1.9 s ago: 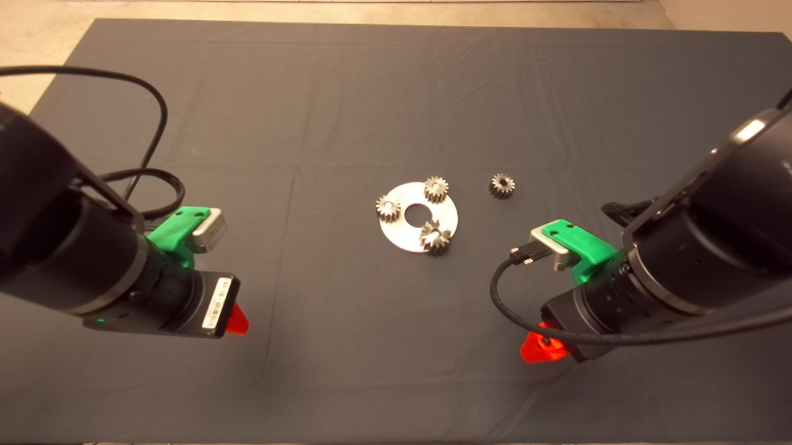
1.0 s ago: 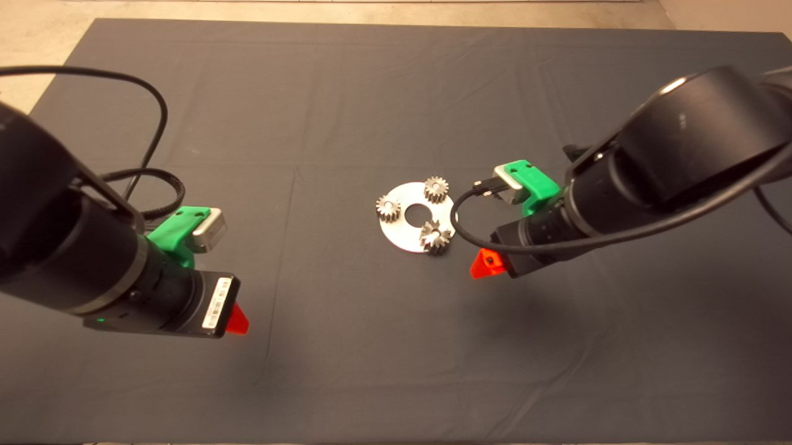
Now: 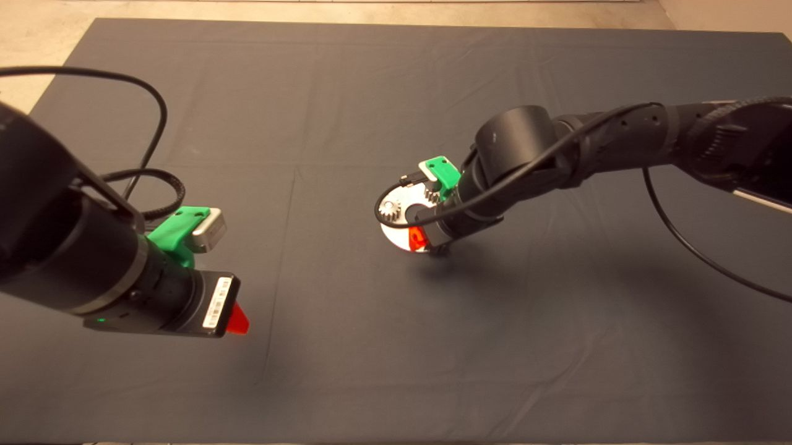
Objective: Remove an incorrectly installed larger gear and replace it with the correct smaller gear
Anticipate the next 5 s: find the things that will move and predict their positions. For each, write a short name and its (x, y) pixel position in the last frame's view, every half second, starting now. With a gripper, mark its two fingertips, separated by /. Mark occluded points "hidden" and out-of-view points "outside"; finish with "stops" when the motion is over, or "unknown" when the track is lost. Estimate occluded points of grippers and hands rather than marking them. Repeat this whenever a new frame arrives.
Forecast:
large steel gear: (434, 237) (434, 237) (434, 237) (434, 237) (434, 237) (434, 237) (434, 237) (434, 237) (434, 236) (430, 224) (432, 210)
robot's left gripper: (191, 328)/(240, 328) (191, 328)/(240, 328) (191, 328)/(240, 329) (191, 328)/(240, 329) (191, 328)/(240, 329) (191, 328)/(240, 329) (191, 327)/(240, 328) (192, 325)/(241, 326) (193, 325)/(242, 326) (204, 321)/(252, 323) (224, 306)/(271, 309)
robot's right gripper: (416, 244)/(465, 226) (414, 246)/(461, 228) (414, 247)/(460, 229) (412, 246)/(455, 229) (417, 247)/(451, 233) (418, 245)/(446, 234) (418, 243)/(442, 233) (417, 243)/(440, 234) (417, 243)/(439, 234) (415, 230)/(438, 220) (418, 210)/(441, 201)

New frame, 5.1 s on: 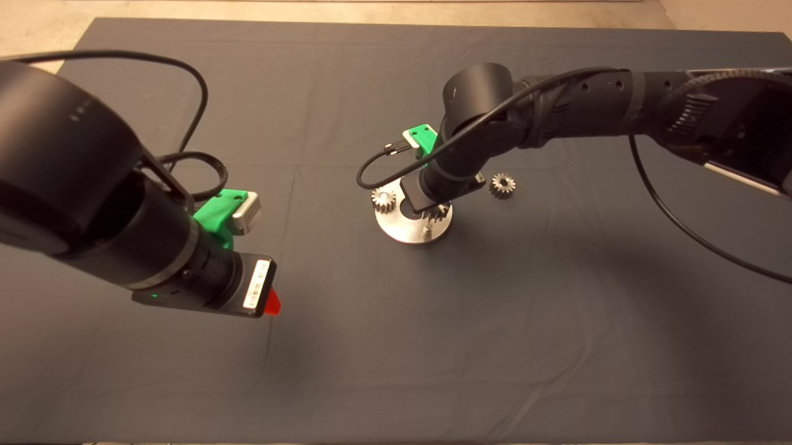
large steel gear: (433, 206) (480, 202) (509, 214) (539, 224) (558, 231) stops
robot's right gripper: (420, 211)/(443, 202) (463, 208)/(486, 201) (496, 223)/(519, 217) (527, 232)/(552, 227) (555, 236)/(582, 232) (557, 239)/(585, 234) (543, 241)/(575, 234) (528, 208)/(561, 196) (516, 195)/(550, 180) (509, 178)/(542, 165) (508, 183)/(540, 172)

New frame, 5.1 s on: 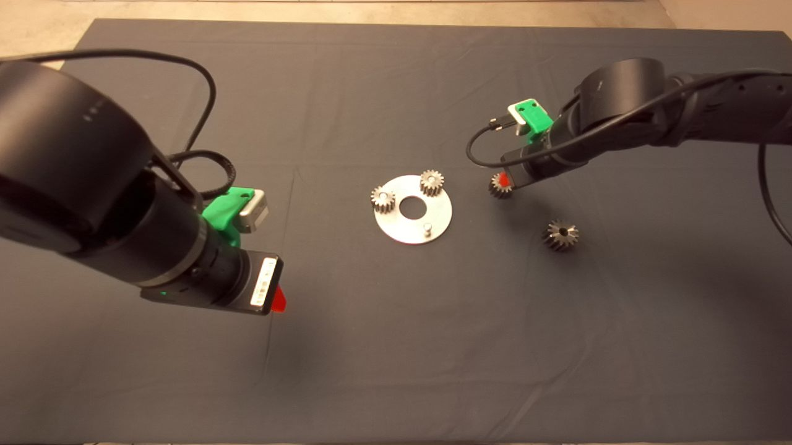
robot's right gripper: (505, 183)/(537, 172) (492, 161)/(525, 154) (482, 150)/(516, 146) (483, 152)/(517, 148) (488, 187)/(520, 184) (498, 191)/(530, 188) (501, 192)/(533, 189) (501, 198)/(532, 194) (495, 199)/(526, 194) (489, 196)/(519, 190) (486, 194)/(517, 187)

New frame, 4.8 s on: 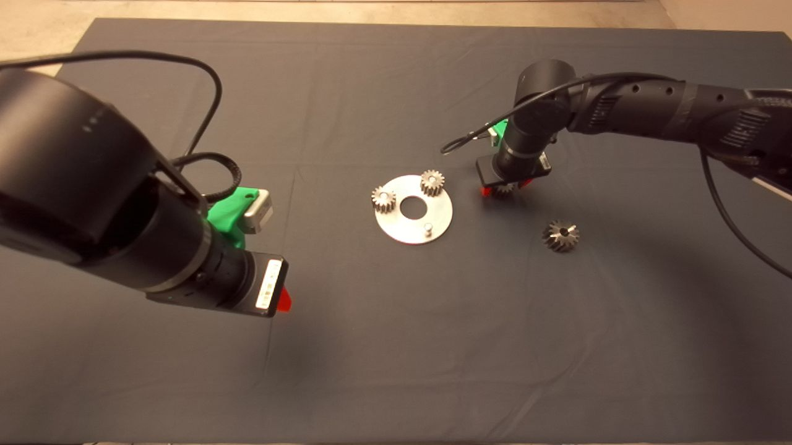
robot's right gripper: (488, 194)/(518, 188) (483, 193)/(516, 185) (481, 193)/(517, 184) (479, 193)/(516, 184) (491, 189)/(524, 181) (506, 194)/(540, 186) (506, 195)/(537, 187) (495, 194)/(524, 186) (496, 190)/(525, 182) (501, 188)/(528, 181) (502, 188)/(526, 182)

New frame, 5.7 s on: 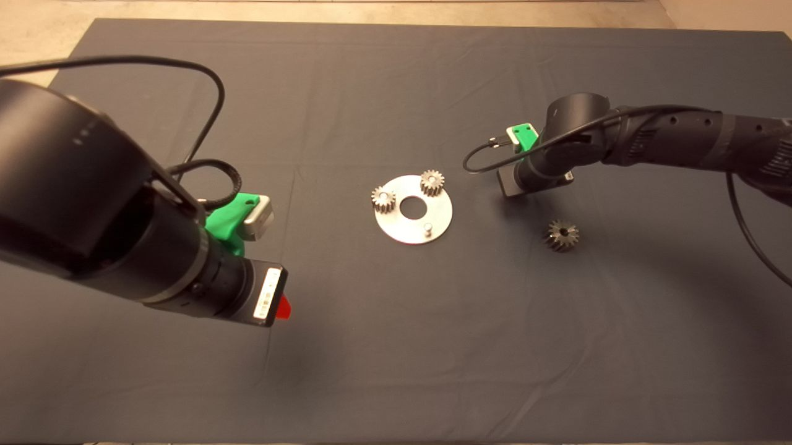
small steel gear: hidden hidden hidden (516, 183) (517, 182) (517, 182) (519, 182) (523, 182) (529, 182) stops
robot's right gripper: (510, 195)/(534, 190) (510, 194)/(534, 189) (506, 191)/(530, 185) (505, 187)/(529, 181) (507, 179)/(531, 172) (507, 180)/(531, 174) (510, 180)/(532, 174) (514, 179)/(536, 174) (521, 179)/(541, 174) (528, 178)/(546, 175) (529, 178)/(546, 174)

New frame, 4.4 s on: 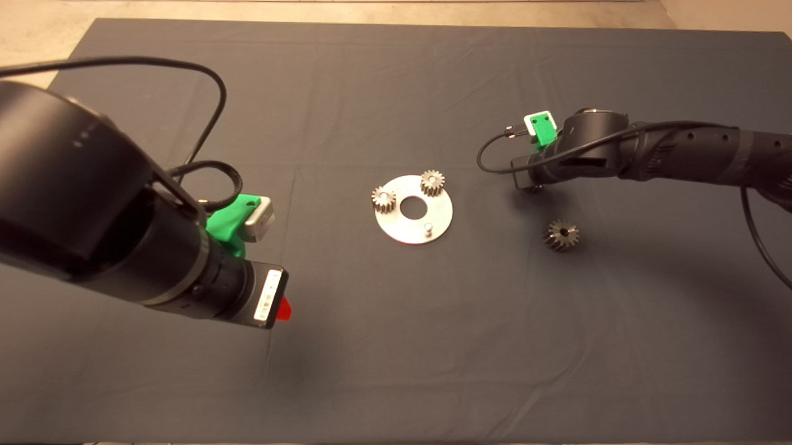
robot's left gripper: (237, 309)/(283, 314) (237, 309)/(284, 315) (237, 309)/(284, 315) (237, 309)/(284, 315) (237, 309)/(284, 315) (237, 309)/(283, 315) (237, 308)/(284, 314) (239, 317)/(285, 322) (239, 319)/(285, 324) (248, 320)/(293, 326) (250, 317)/(296, 324)
robot's right gripper: (527, 178)/(546, 175) (529, 178)/(546, 174) (529, 178)/(546, 174) (528, 178)/(545, 174) (527, 180)/(548, 176) (526, 186)/(550, 183) (527, 187)/(550, 184) (542, 193)/(567, 192) (565, 174)/(591, 175) (557, 166)/(582, 166) (540, 171)/(564, 170)

